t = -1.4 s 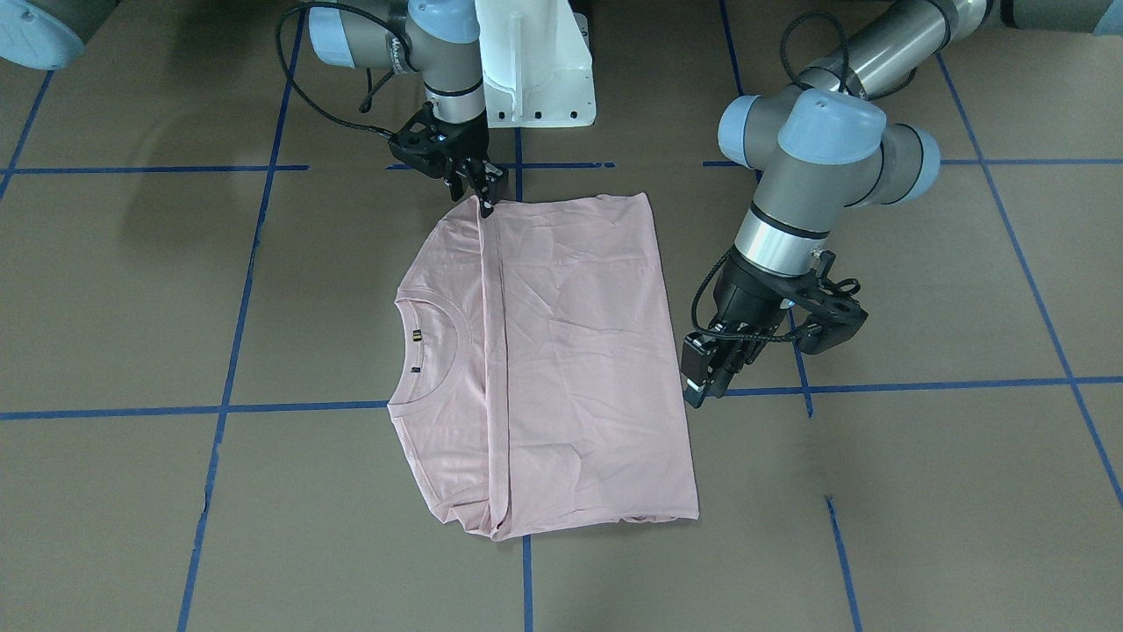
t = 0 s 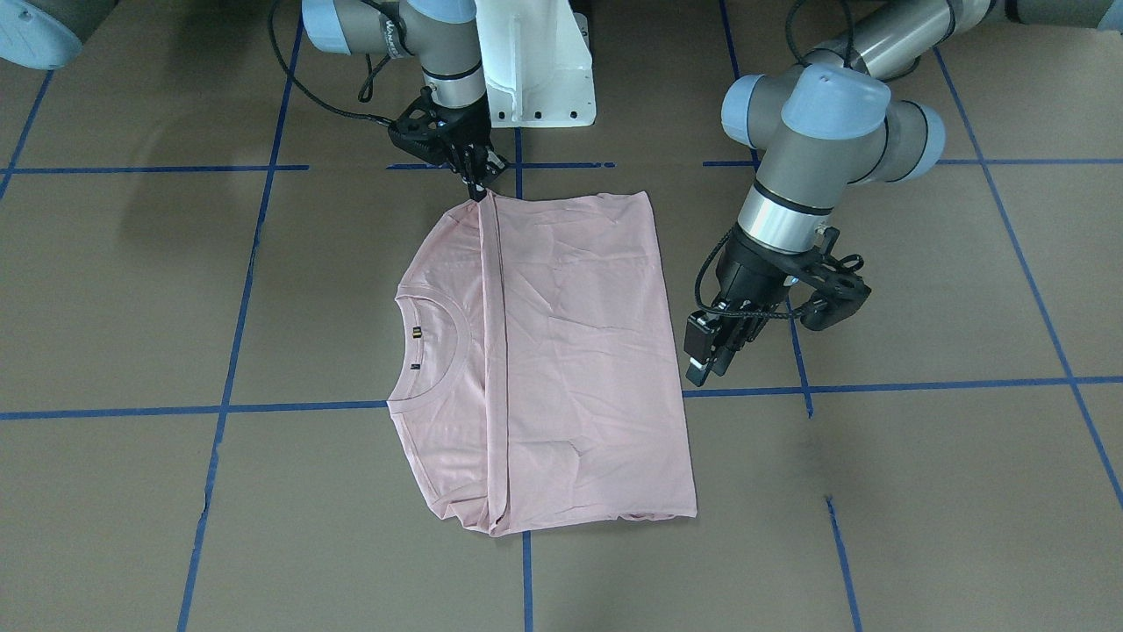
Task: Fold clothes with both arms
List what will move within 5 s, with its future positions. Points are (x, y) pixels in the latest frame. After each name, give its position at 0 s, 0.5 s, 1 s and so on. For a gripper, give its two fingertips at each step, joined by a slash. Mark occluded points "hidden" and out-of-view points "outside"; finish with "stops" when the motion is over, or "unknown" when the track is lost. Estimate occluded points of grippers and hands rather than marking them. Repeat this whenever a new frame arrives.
pink t-shirt: (544, 362) (543, 360) (543, 359) (542, 358) (542, 357) (542, 355) (533, 334) (521, 308) (527, 338) (533, 366) (532, 367)
robot's left gripper: (713, 377)/(692, 387) (670, 262)/(651, 272) (642, 208)/(622, 222) (649, 195)/(625, 212) (643, 194)/(627, 206) (631, 192)/(631, 192) (624, 148)/(624, 148) (627, 201)/(626, 202) (645, 306)/(644, 306) (664, 378)/(663, 379) (688, 425)/(677, 430)
robot's right gripper: (480, 200)/(479, 200) (475, 191)/(474, 191) (475, 190)/(474, 189) (477, 189)/(475, 188) (476, 189)/(475, 188) (476, 189)/(474, 188) (454, 145)/(452, 144) (448, 199)/(447, 199) (466, 338)/(465, 337) (467, 413)/(466, 412) (459, 455)/(448, 446)

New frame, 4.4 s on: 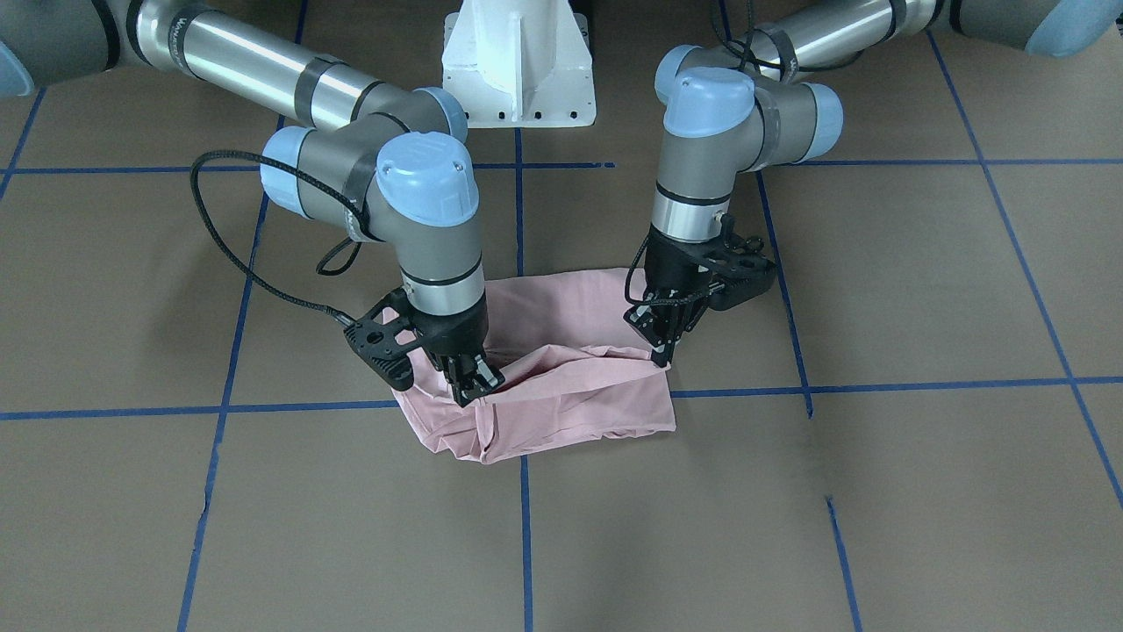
robot's left gripper: (659, 368)/(659, 368) (676, 410)/(673, 412) (753, 450)/(704, 468) (896, 467)/(827, 471) outside/(1053, 419) outside outside outside outside stops
robot's right gripper: (466, 402)/(465, 400) (461, 435)/(459, 433) (445, 500)/(401, 472) (300, 499)/(231, 481) (8, 448)/outside outside outside outside outside outside outside

